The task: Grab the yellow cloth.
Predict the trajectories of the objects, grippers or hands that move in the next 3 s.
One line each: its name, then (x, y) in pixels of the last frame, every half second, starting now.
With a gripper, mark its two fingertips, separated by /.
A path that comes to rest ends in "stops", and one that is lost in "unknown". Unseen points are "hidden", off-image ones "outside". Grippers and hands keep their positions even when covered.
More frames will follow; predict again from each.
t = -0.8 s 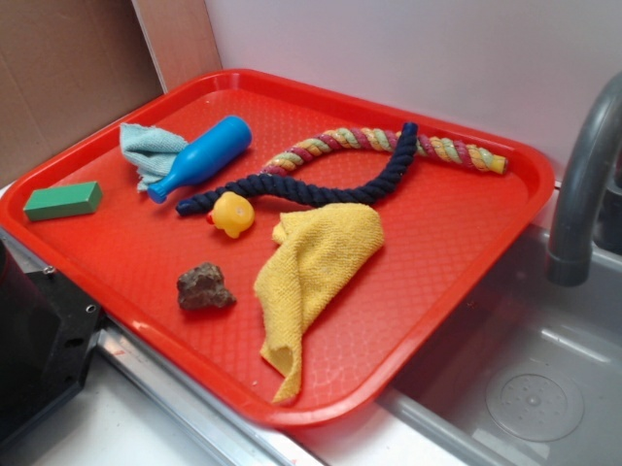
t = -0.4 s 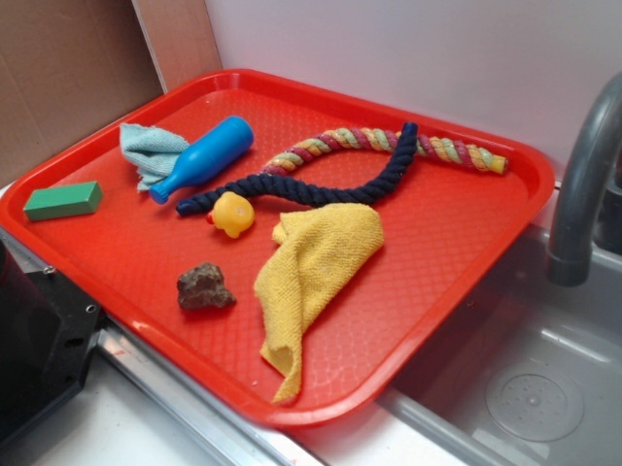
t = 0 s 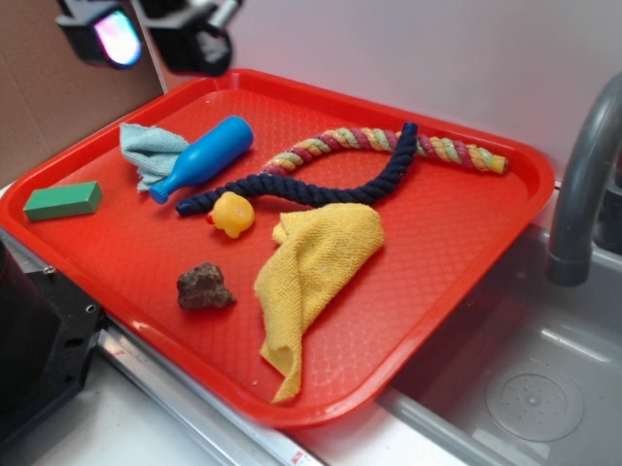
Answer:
yellow cloth: (311, 276) (310, 279) (309, 282) (300, 272) (258, 207) (140, 113) (39, 45)
robot's right gripper: (130, 65)/(200, 68) (243, 176)/(319, 185) (279, 244)/(349, 264) (301, 266)/(355, 285) (287, 215)/(308, 226) (107, 71)/(125, 79) outside/(56, 2)

